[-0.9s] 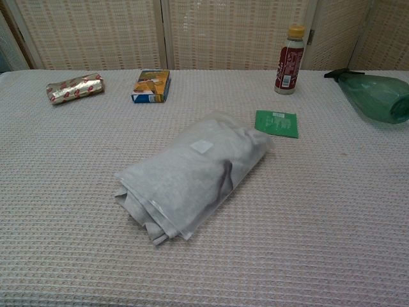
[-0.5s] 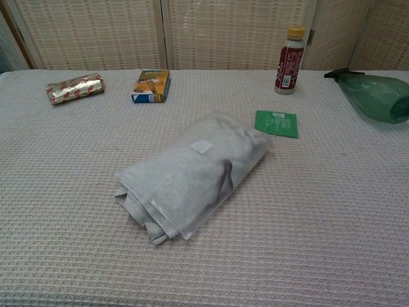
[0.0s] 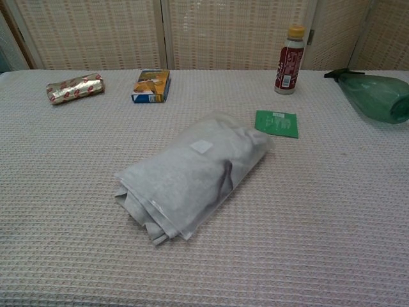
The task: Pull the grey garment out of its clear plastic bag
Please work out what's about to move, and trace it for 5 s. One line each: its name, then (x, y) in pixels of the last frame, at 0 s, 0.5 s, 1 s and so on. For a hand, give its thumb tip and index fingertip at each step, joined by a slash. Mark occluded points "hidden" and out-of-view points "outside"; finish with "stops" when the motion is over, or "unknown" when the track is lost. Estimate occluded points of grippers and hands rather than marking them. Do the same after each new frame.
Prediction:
left robot hand: outside (66, 258)/(75, 233) (134, 259)/(139, 230) (162, 254)/(165, 229) (161, 245)/(163, 227) (160, 241)/(159, 231) (158, 238)/(157, 231) (147, 235)/(146, 228) (135, 229)/(133, 222) (126, 221)/(124, 215) (122, 215)/(119, 208)
right robot hand: outside outside outside outside outside outside outside outside (357, 169)/(336, 133) (311, 172)/(301, 145) (283, 167)/(283, 150)

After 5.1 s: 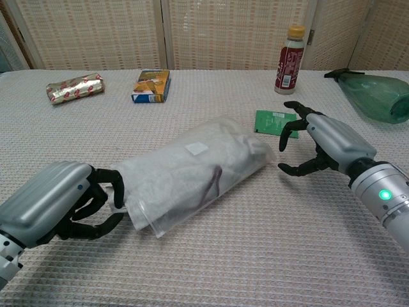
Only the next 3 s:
grey garment: (185, 173) (183, 172) (181, 169) (166, 167) (129, 172) (96, 172) (91, 174)
clear plastic bag: (189, 173) (187, 172) (185, 169) (208, 156) (250, 137) (298, 132) (315, 147)
left robot hand: (121, 214)/(119, 207) (117, 207)/(114, 200) (112, 202)/(109, 196) (105, 198)/(102, 191) outside outside outside
right robot hand: (279, 165)/(281, 150) (263, 162)/(267, 147) (260, 155)/(265, 146) (283, 148)/(288, 140) (322, 137)/(328, 130) (375, 129)/(383, 122) outside

